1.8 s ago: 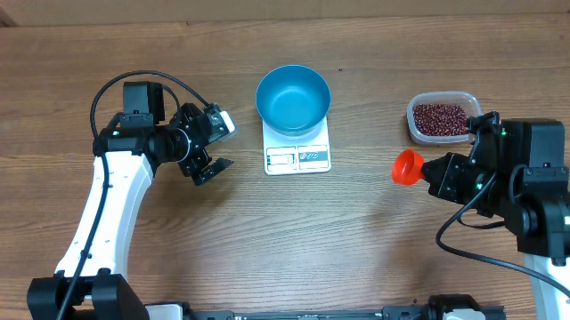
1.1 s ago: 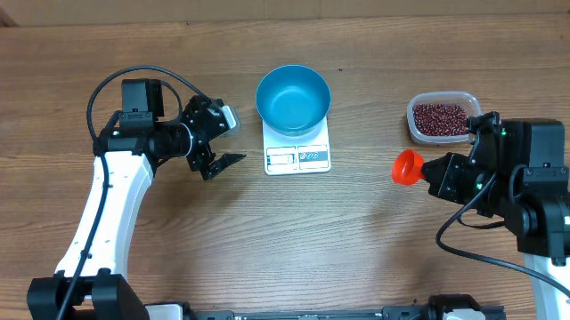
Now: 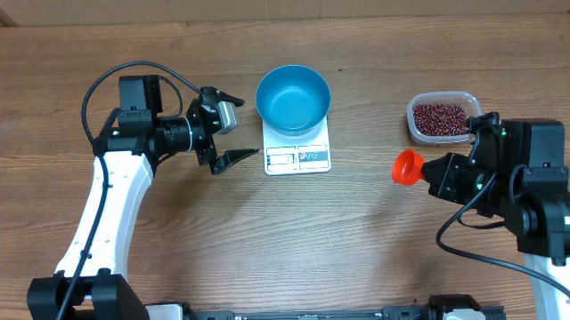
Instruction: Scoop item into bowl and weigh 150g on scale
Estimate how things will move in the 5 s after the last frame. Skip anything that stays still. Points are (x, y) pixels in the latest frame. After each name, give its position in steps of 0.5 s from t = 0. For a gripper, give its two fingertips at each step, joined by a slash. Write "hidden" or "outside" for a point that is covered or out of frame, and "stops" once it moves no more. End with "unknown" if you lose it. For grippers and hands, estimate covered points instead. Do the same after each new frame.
orange measuring scoop: (411, 168) (411, 168) (411, 168) (411, 169) (413, 170) (414, 170) (414, 170) (414, 170) (419, 167) (456, 113) (465, 109)
robot's left gripper: (243, 104)/(256, 150) (249, 111)/(261, 154) (228, 118)/(251, 150) (213, 123)/(243, 149) (215, 126)/(262, 149) (213, 132)/(260, 149) (231, 135)/(273, 158) stops
robot's right gripper: (426, 170)/(426, 170) (426, 171)/(426, 171) (426, 170)/(426, 170) (426, 170)/(426, 170) (428, 173)/(428, 173) (428, 173)/(429, 173) (429, 173)/(429, 173) (429, 173)/(429, 173) (432, 164)/(432, 164) (489, 95)/(489, 95) (480, 98)/(480, 98)

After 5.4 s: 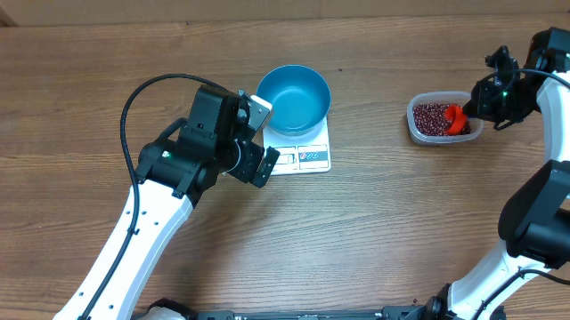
orange measuring scoop: (456, 118) (447, 119) (442, 117) (443, 120) (446, 122) (449, 121) (448, 118) (445, 113) (431, 98) (391, 91) (347, 92)
robot's right gripper: (465, 111)/(466, 111) (453, 116)/(453, 116) (447, 116)/(447, 116) (453, 118)/(453, 118) (465, 123)/(465, 123) (472, 124)/(472, 124) (476, 117)/(476, 117) (472, 113)/(472, 113) (462, 99)/(462, 99) (420, 92)/(420, 92) (370, 89)/(370, 89)

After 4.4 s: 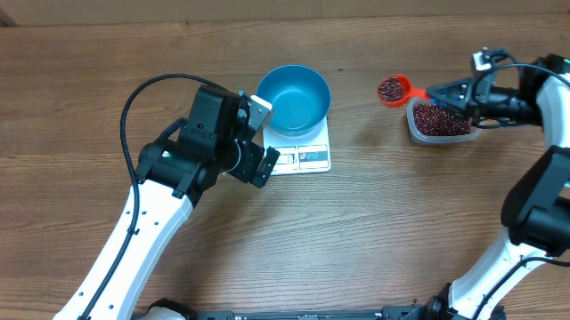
orange measuring scoop: (400, 91) (356, 92) (316, 96) (306, 89) hidden hidden hidden hidden (337, 73) (441, 97) (450, 109)
robot's right gripper: (429, 93)/(429, 93) (379, 91)/(379, 91) (340, 92)/(340, 92) (317, 82)/(317, 82) (308, 89)/(308, 89) (308, 89)/(308, 89) (319, 84)/(319, 84) (312, 88)/(312, 88) (340, 75)/(340, 75) (465, 86)/(465, 86) (456, 109)/(456, 109)

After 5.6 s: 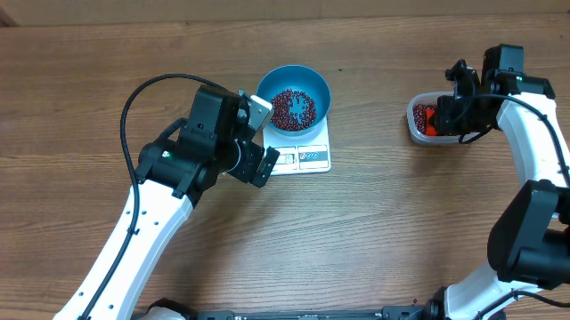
orange measuring scoop: (431, 120) (440, 122) (460, 115) (448, 94) (373, 85) (315, 97) (311, 91) (308, 84) (304, 78) hidden hidden
robot's right gripper: (432, 123)/(432, 123) (452, 122)/(452, 122) (483, 118)/(483, 118) (475, 102)/(475, 102) (401, 89)/(401, 89) (336, 94)/(336, 94) (311, 87)/(312, 87) (314, 86)/(314, 86) (310, 88)/(310, 88) stops

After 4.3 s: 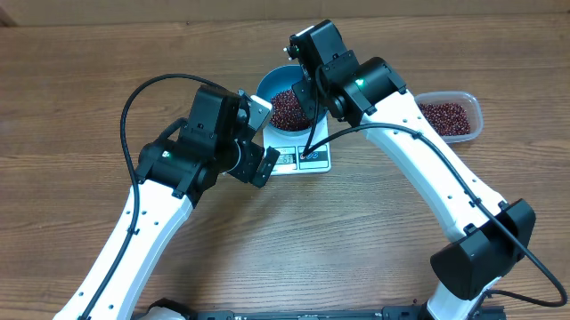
orange measuring scoop: hidden hidden (317, 76) (377, 72) (450, 71) (454, 93) (457, 113) (455, 119) (444, 117) (442, 115) (454, 113)
robot's right gripper: (313, 89)/(313, 89) (309, 91)/(309, 91) (313, 92)/(313, 92) (382, 64)/(382, 64) (462, 71)/(462, 71) (461, 95)/(461, 95) (463, 105)/(463, 105) (456, 109)/(457, 109) (445, 109)/(445, 109) (456, 109)/(456, 109) (480, 111)/(480, 111)

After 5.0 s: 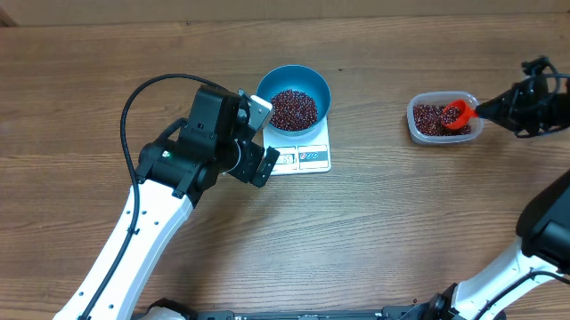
orange measuring scoop: (458, 114) (404, 106) (350, 98) hidden hidden hidden hidden hidden hidden (439, 70) (457, 110)
robot's right gripper: (479, 111)/(479, 111) (471, 100)/(471, 100) (389, 91)/(389, 91) (318, 95)/(318, 95) (301, 88)/(301, 88) (308, 85)/(308, 85) (308, 88)/(308, 88) (308, 89)/(308, 89) (317, 83)/(317, 83) (460, 66)/(460, 66) (465, 103)/(465, 103)

